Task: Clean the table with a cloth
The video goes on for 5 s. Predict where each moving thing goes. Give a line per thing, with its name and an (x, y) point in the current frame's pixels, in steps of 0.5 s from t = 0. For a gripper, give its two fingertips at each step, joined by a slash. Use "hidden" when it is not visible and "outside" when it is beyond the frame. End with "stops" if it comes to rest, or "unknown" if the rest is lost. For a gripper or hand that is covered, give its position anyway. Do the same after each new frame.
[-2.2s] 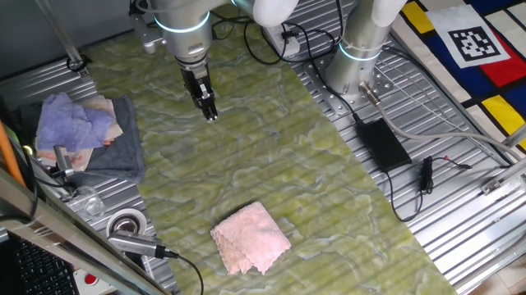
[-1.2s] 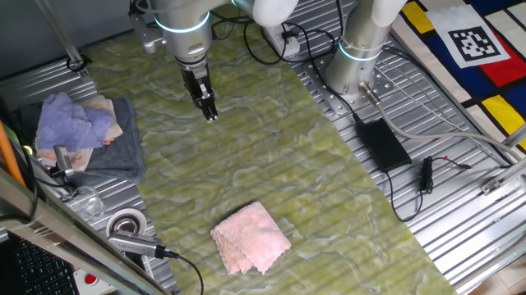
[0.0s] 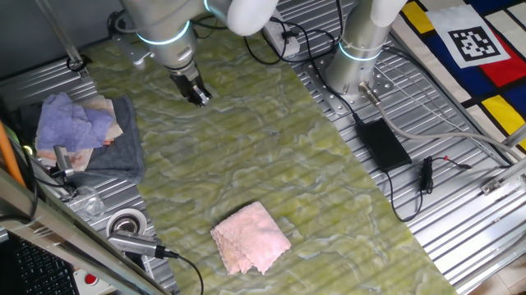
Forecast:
gripper: (201, 107)/(199, 104) (195, 104)/(195, 104) (198, 117)/(198, 117) (199, 116)/(199, 116) (203, 122)/(203, 122) (219, 155)/(219, 155) (229, 174)/(229, 174) (229, 175)/(229, 175) (238, 207)/(238, 207) (237, 214)/(237, 214) (238, 214)/(238, 214)

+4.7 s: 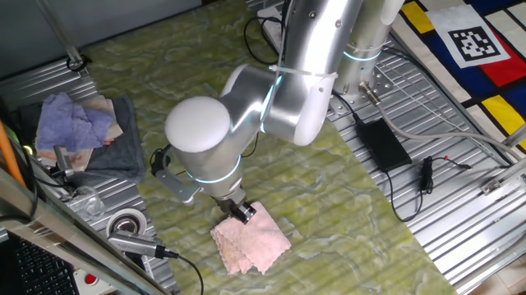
gripper: (237, 214)/(237, 214) (238, 214)/(238, 214) (238, 214)/(238, 214) (241, 220)/(241, 220) (245, 231)/(245, 231) (246, 235)/(246, 235) (246, 238)/(246, 238) (247, 236)/(247, 236) (247, 237)/(247, 237) (248, 239)/(248, 239) (249, 242)/(246, 241)

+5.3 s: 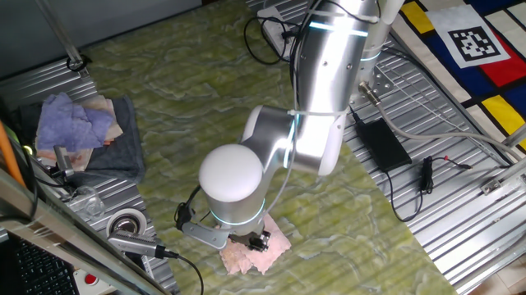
pink cloth: (251, 238) (251, 238) (251, 238) (251, 238) (251, 238) (251, 238) (250, 238) (249, 239) (247, 236) (244, 227) (245, 223)
gripper: (253, 245)/(242, 240) (258, 249)/(237, 237) (260, 252)/(235, 237) (261, 253)/(236, 237) (261, 254)/(236, 238) (261, 255)/(236, 238) (260, 255)/(237, 239) (256, 252)/(240, 241) (247, 243)/(244, 241) (245, 234)/(242, 233) (243, 223)/(240, 222)

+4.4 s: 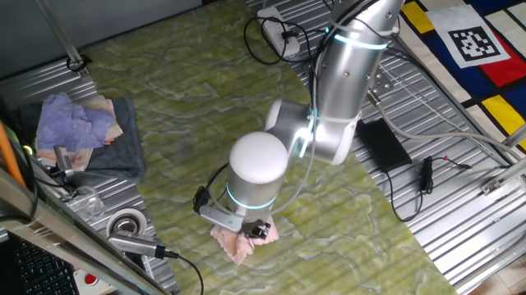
pink cloth: (244, 228) (245, 224) (245, 220) (246, 216) (247, 216) (247, 214) (245, 211) (242, 205) (238, 191) (233, 180) (226, 172)
gripper: (245, 236)/(243, 235) (243, 225)/(240, 224) (245, 220)/(242, 219) (245, 221)/(243, 220) (245, 221)/(243, 220) (245, 221)/(243, 219) (244, 219)/(242, 217) (241, 207)/(239, 206) (237, 195)/(235, 194) (232, 184)/(230, 183) (225, 176)/(223, 175)

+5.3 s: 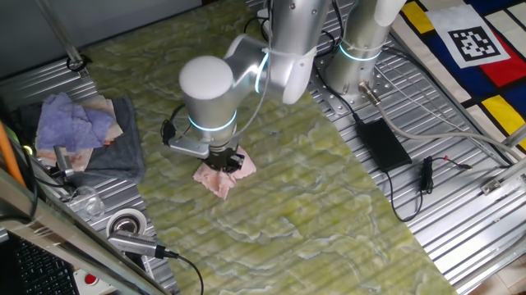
pink cloth: (224, 168) (228, 166) (228, 166) (228, 166) (228, 166) (228, 166) (228, 166) (229, 162) (231, 154) (229, 147) (227, 139)
gripper: (225, 173)/(223, 173) (227, 172)/(225, 171) (227, 172)/(225, 171) (228, 171)/(226, 170) (228, 171)/(226, 171) (228, 171)/(226, 171) (228, 171)/(226, 171) (228, 171)/(226, 171) (232, 160)/(230, 159) (229, 149)/(227, 149) (224, 145)/(222, 144)

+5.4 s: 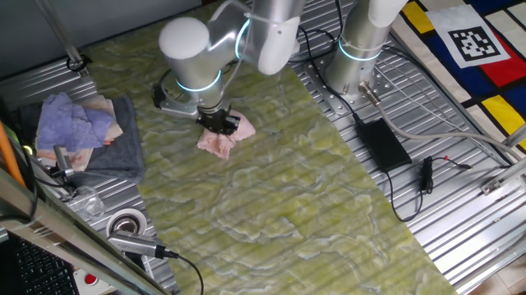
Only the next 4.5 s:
pink cloth: (225, 134) (233, 128) (242, 122) (251, 116) (256, 115) stops
gripper: (226, 136)/(223, 136) (235, 129)/(233, 129) (244, 124)/(242, 123) (253, 118)/(251, 117) stops

